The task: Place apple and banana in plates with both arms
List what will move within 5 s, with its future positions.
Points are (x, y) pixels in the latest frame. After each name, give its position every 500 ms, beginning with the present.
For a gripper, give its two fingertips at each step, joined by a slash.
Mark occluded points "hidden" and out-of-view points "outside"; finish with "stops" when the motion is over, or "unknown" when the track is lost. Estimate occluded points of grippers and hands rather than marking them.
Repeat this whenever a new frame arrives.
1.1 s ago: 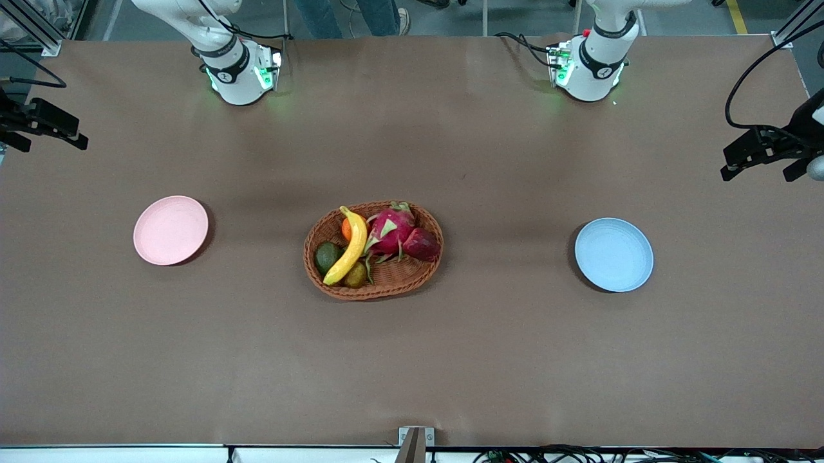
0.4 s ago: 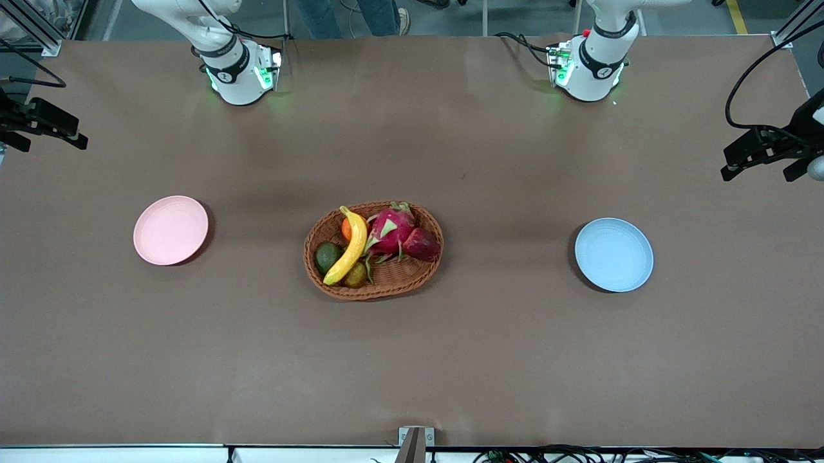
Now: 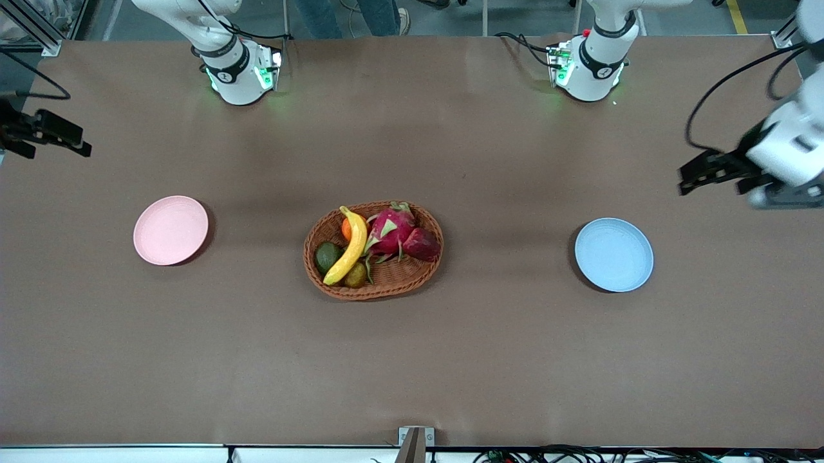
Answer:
yellow banana: (352, 248) (352, 248) (352, 248) (352, 248) (352, 248) (352, 248) (341, 250) (247, 255) (188, 246) (175, 228) (174, 224)
red apple: (421, 244) (421, 244) (421, 244) (421, 244) (421, 244) (421, 244) (421, 244) (421, 244) (425, 242) (466, 241) (542, 245)
robot's left gripper: (683, 191)/(736, 189) (542, 228)/(583, 214) (487, 254)/(512, 223) (440, 265)/(452, 231) (424, 268)/(434, 234) (421, 266)/(431, 233) (424, 260)/(434, 227) (421, 255)/(431, 225) (422, 254)/(430, 230) (464, 255)/(472, 228) (565, 262)/(579, 236)
robot's right gripper: (37, 154)/(88, 152) (77, 203)/(123, 206) (214, 214)/(251, 235) (291, 246)/(320, 272) (325, 251)/(348, 278) (344, 251)/(357, 267) (330, 258)/(339, 268) (246, 264)/(259, 271) (177, 251)/(190, 253) (177, 233)/(189, 234) (174, 228)/(185, 230)

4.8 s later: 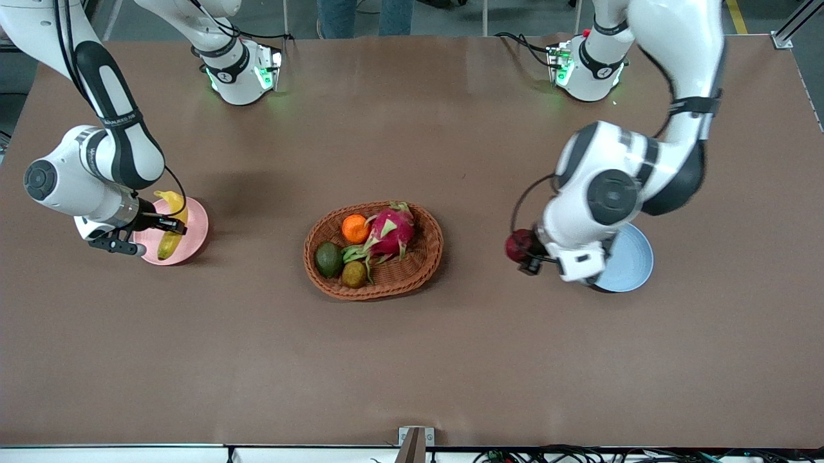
red apple: (520, 246) (576, 244) (621, 244) (615, 246) (617, 249) (627, 266) stops
robot's left gripper: (525, 262)/(538, 235) (610, 261)/(624, 238) (624, 255)/(638, 234) (617, 258)/(631, 237) (619, 262)/(634, 239) (633, 267)/(653, 240) (666, 236)/(705, 221) (705, 199)/(753, 191) (729, 194)/(784, 191) (723, 185)/(777, 182) (725, 184)/(780, 181)
robot's right gripper: (172, 228)/(184, 231) (178, 227)/(190, 229) (174, 230)/(191, 233) (139, 238)/(171, 242) (105, 233)/(146, 238) (73, 223)/(117, 228) (59, 226)/(106, 232) (75, 213)/(122, 216) (54, 189)/(103, 193) (51, 157)/(99, 161) (54, 146)/(102, 150)

